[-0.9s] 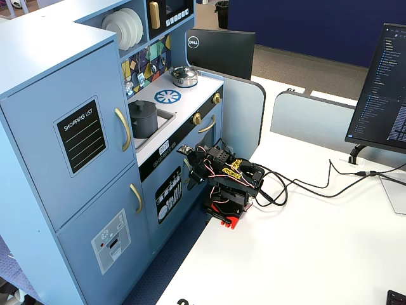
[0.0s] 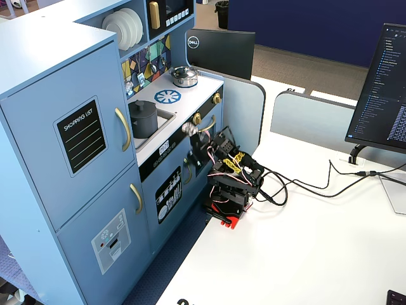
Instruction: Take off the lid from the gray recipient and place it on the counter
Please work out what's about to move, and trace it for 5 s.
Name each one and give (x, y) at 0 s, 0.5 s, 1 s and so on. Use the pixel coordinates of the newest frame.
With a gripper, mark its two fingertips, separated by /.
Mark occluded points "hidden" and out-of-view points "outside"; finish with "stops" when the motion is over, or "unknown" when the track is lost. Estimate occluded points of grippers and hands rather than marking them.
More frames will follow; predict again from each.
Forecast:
gray round lid: (141, 108) (141, 108) (141, 108) (141, 108) (142, 106) (147, 97) (160, 92) (177, 96) (178, 104) stops
black robot gripper: (189, 165)/(189, 158) (165, 133)/(171, 126) (147, 113)/(156, 107) (140, 112)/(146, 107) (135, 109)/(138, 104) (139, 97)/(142, 94) (155, 90)/(157, 88) (174, 94)/(176, 92) (173, 104)/(176, 101) (168, 99)/(185, 95) (173, 111)/(183, 107)

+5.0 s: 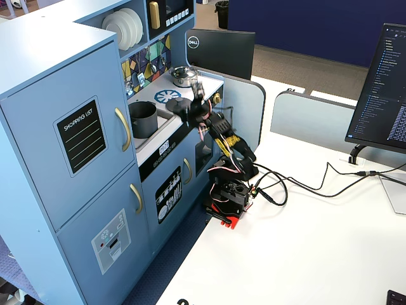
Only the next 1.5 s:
black robot gripper: (173, 111)/(183, 107) (181, 170)/(185, 160) (190, 189)/(191, 188) (188, 188)/(189, 187)

